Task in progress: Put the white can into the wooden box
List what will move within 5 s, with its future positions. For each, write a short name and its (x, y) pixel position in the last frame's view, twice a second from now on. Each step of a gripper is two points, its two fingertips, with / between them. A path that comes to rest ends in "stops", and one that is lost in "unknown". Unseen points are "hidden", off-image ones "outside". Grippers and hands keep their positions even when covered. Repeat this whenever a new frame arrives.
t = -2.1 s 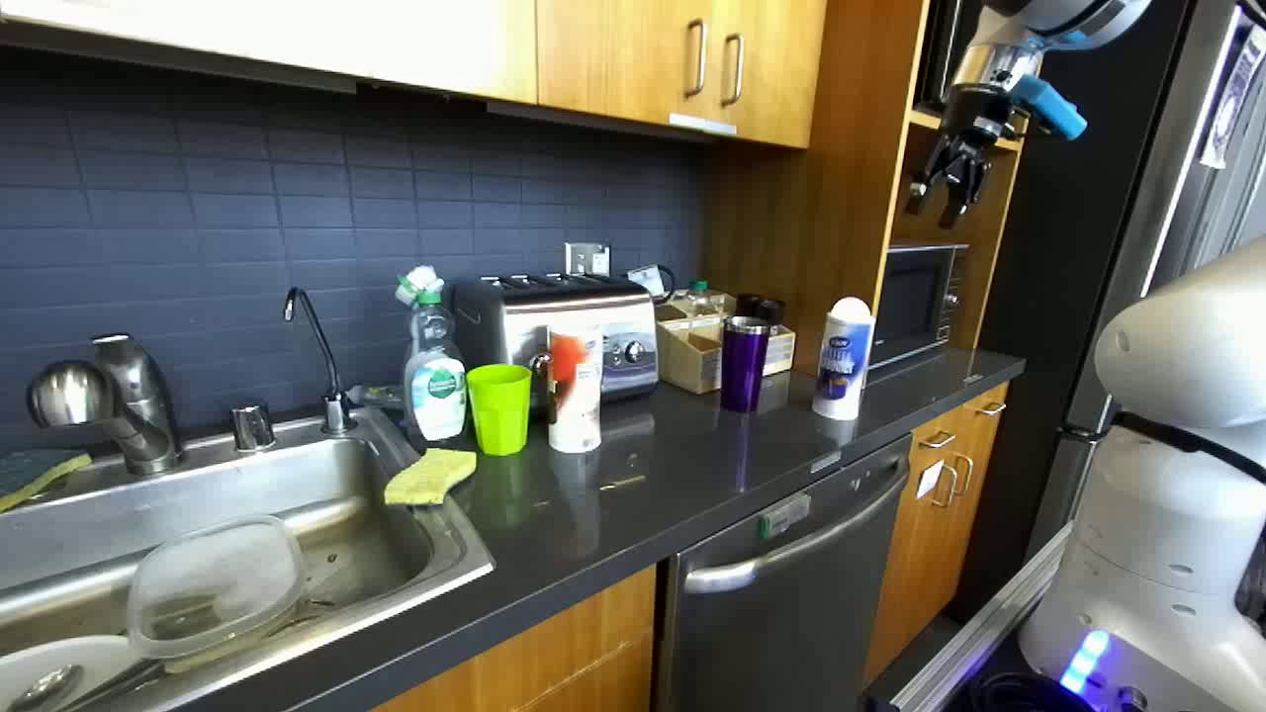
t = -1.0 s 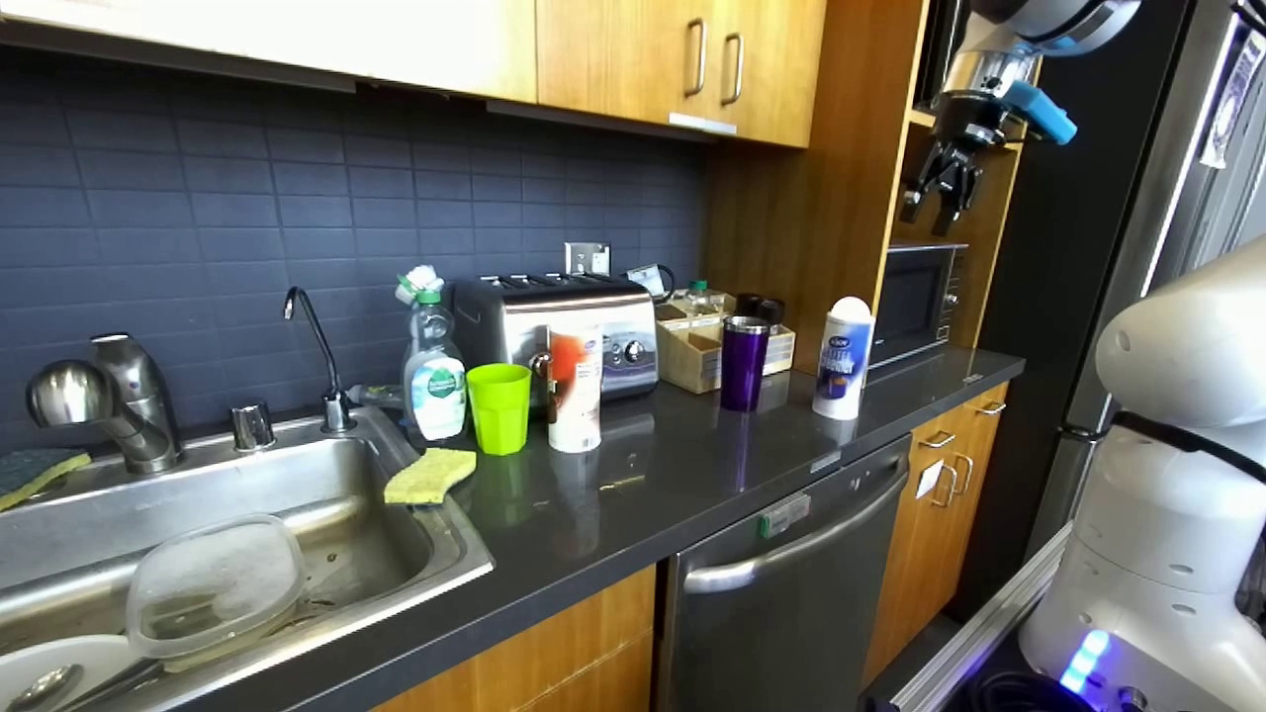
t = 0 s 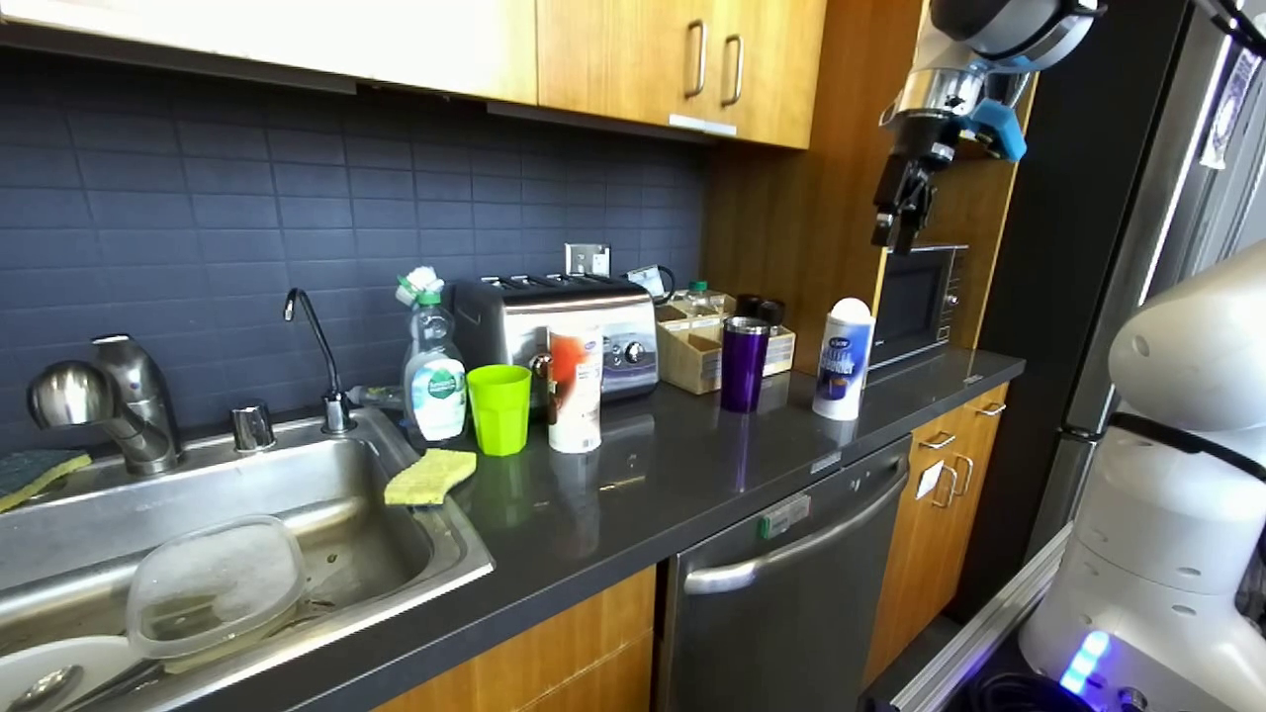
gripper: (900, 255)/(881, 246) (865, 265)/(849, 258) (819, 283)/(804, 281) (784, 301)/(770, 304) (756, 309)/(741, 315) (718, 299)/(704, 302) (691, 303)/(678, 304) (663, 305)/(650, 309) (636, 299)/(622, 307) (620, 304)/(604, 316) (609, 307)/(593, 322)

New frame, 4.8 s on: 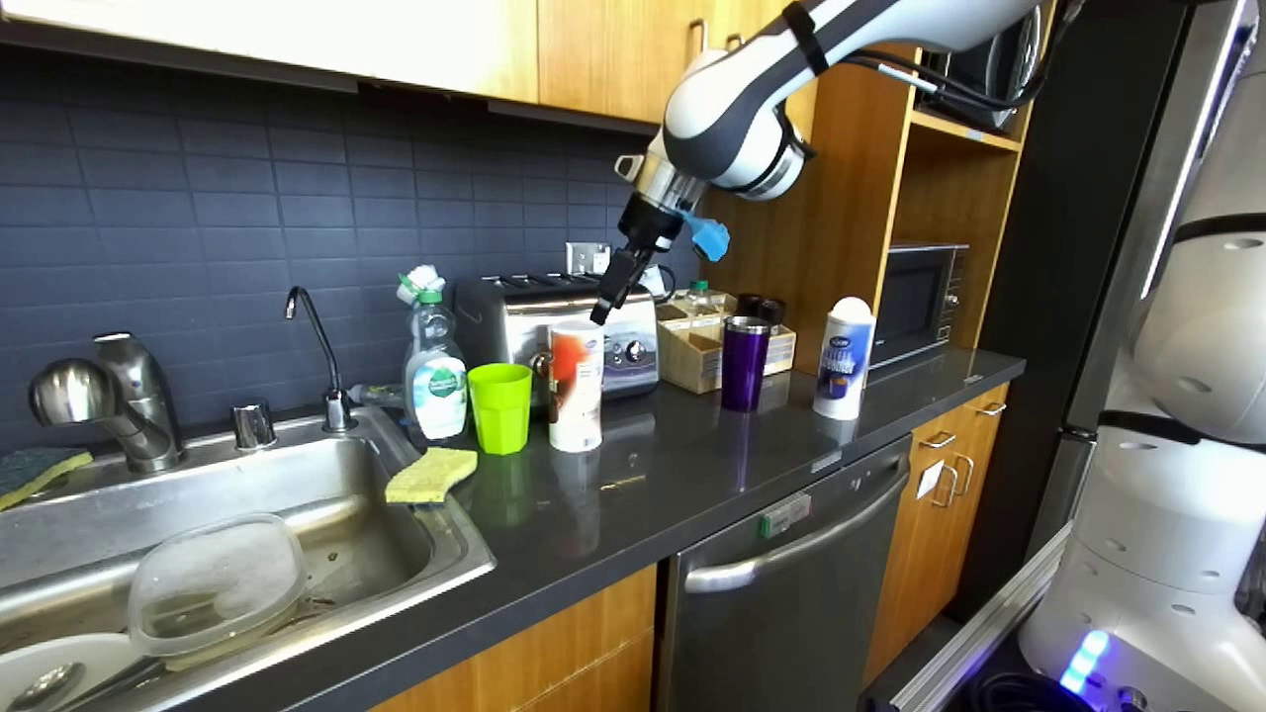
white can with orange label: (574, 388) (574, 388) (574, 388) (574, 388) (575, 387) (579, 383) (589, 381) (599, 379) (615, 370) (636, 355) (653, 338)
gripper: (613, 307)/(598, 320) (606, 312)/(591, 328) (600, 320)/(585, 338) (589, 324)/(575, 342) (589, 331)/(581, 355) (589, 333)/(584, 357) (595, 334)/(589, 356) (609, 333)/(602, 353) (634, 330)/(623, 346) (654, 314)/(639, 326) (671, 297)/(655, 308)

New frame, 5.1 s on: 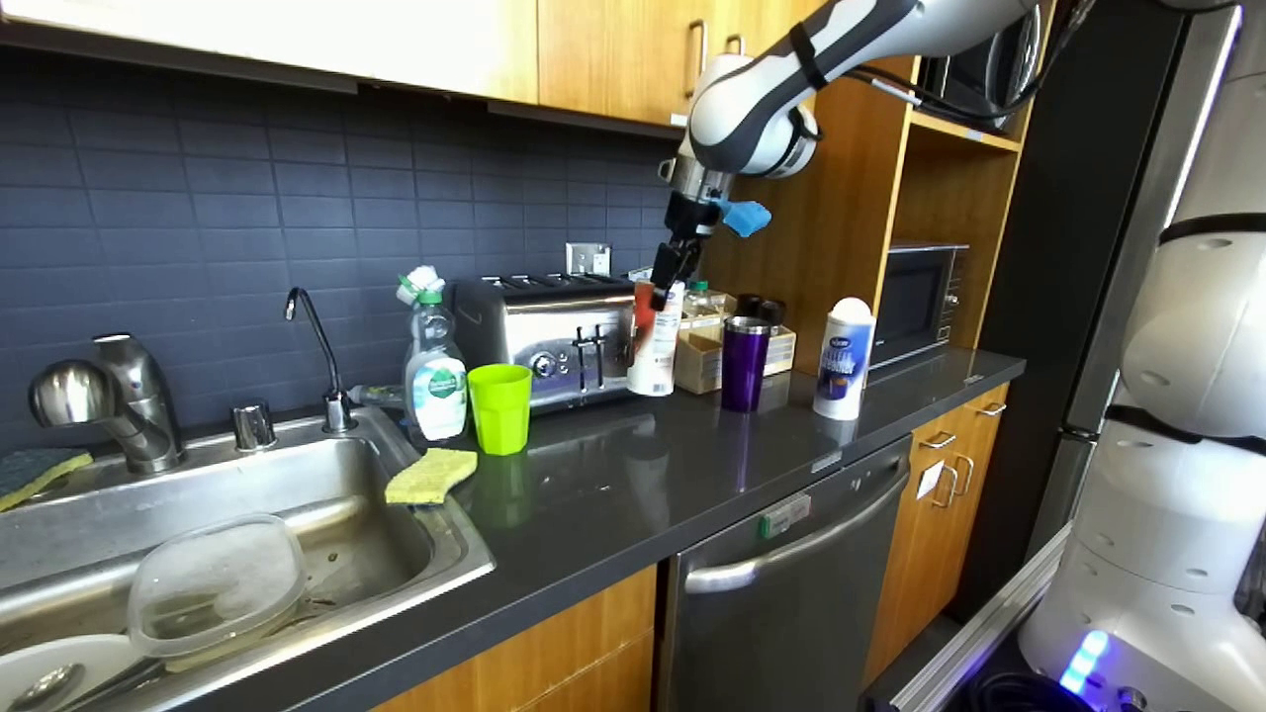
white can with orange label: (655, 336) (669, 323) (680, 313) (687, 301) (688, 293) (689, 286) (695, 276) (698, 277) (702, 275) stops
gripper: (675, 297)/(659, 307) (688, 284)/(671, 295) (701, 276)/(684, 287) (702, 263)/(684, 274) (704, 255)/(686, 265) (704, 250)/(685, 261) (712, 243)/(692, 253) (717, 243)/(696, 252) (717, 241)/(695, 250) (725, 244)/(703, 252) (729, 247)/(706, 254)

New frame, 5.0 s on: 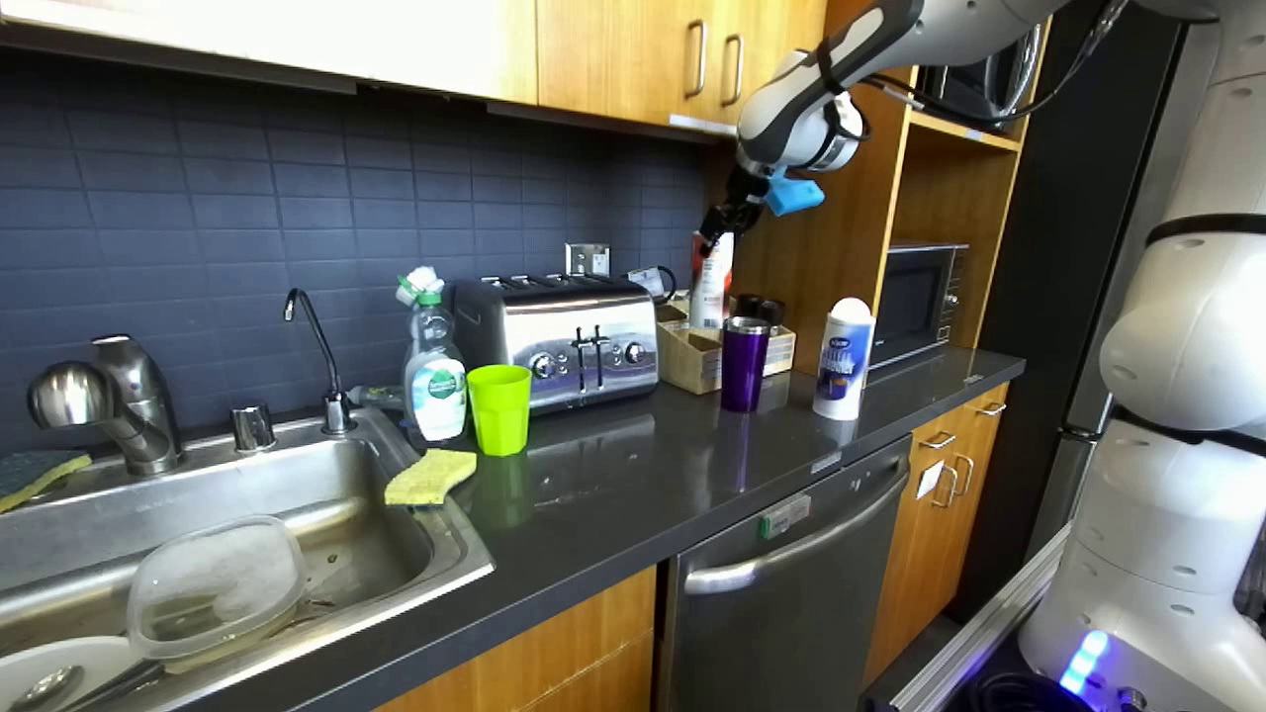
white can with orange label: (710, 281) (712, 285) (710, 287) (708, 290) (707, 292) (705, 295) (705, 298) (704, 301) (704, 305) stops
gripper: (729, 247)/(706, 254) (732, 251)/(709, 258) (731, 255)/(707, 259) (728, 258)/(703, 262) (725, 261)/(701, 265) (724, 264)/(700, 268) (724, 267)/(701, 271) (724, 270)/(701, 275) (722, 273)/(700, 278) (721, 277)/(699, 283) (721, 282)/(698, 288)

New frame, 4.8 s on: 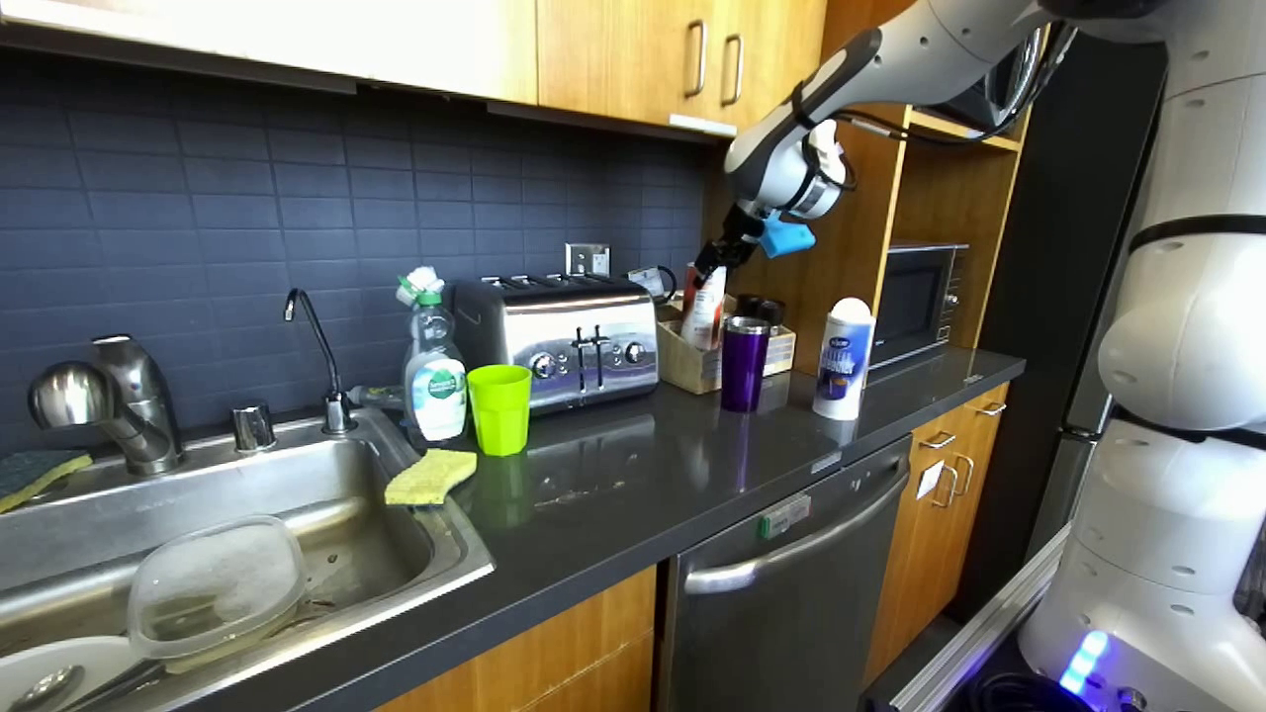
white can with orange label: (702, 312) (702, 318) (702, 324) (702, 331) stops
gripper: (721, 280)/(699, 286) (720, 285)/(698, 292) (720, 292)/(698, 300) (721, 298)/(698, 307) (721, 304)/(700, 314) (719, 303)/(698, 315) (719, 302)/(698, 315) (725, 297)/(703, 312) (726, 293)/(704, 307) (732, 290)/(711, 302) (741, 283)/(720, 294)

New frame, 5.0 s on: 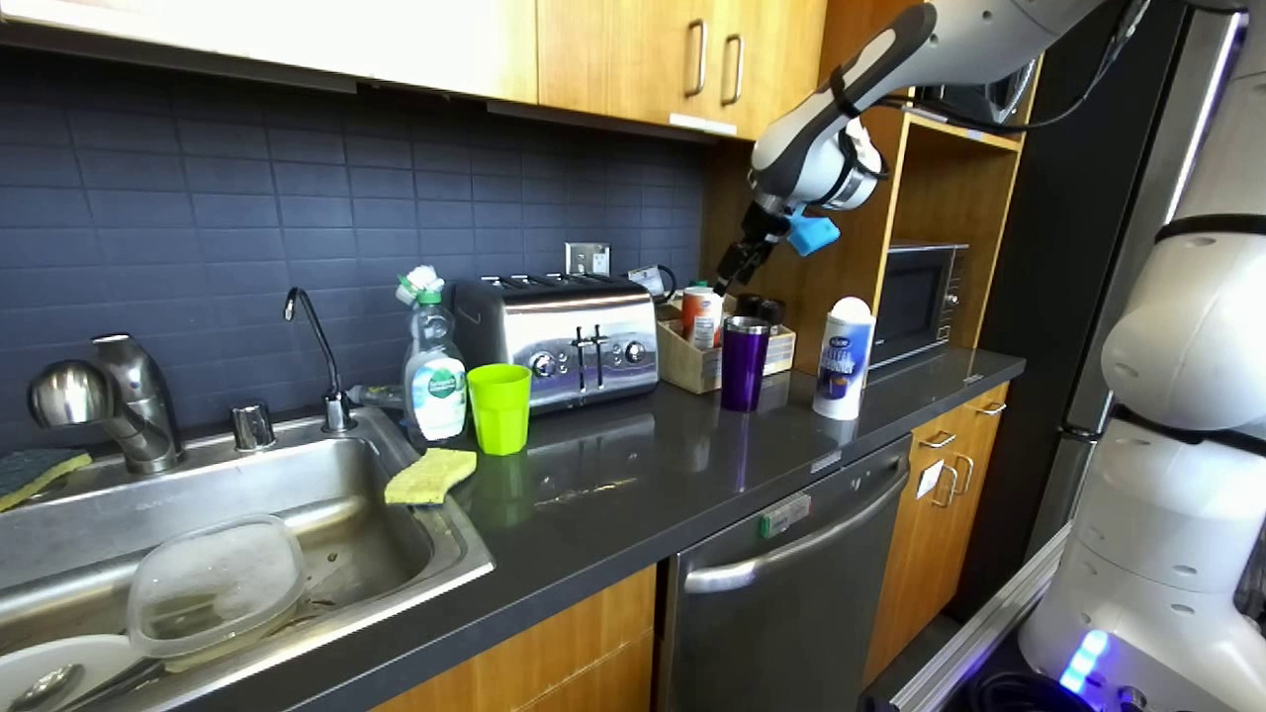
gripper: (741, 283)/(720, 294) (758, 272)/(735, 283) (777, 257)/(751, 269) (800, 253)/(775, 263) (826, 257)/(801, 264) (853, 261)/(825, 267) (865, 260)/(832, 266) (891, 251)/(858, 256) (924, 242)/(890, 243) (949, 239)/(916, 237) (957, 238)/(924, 234)

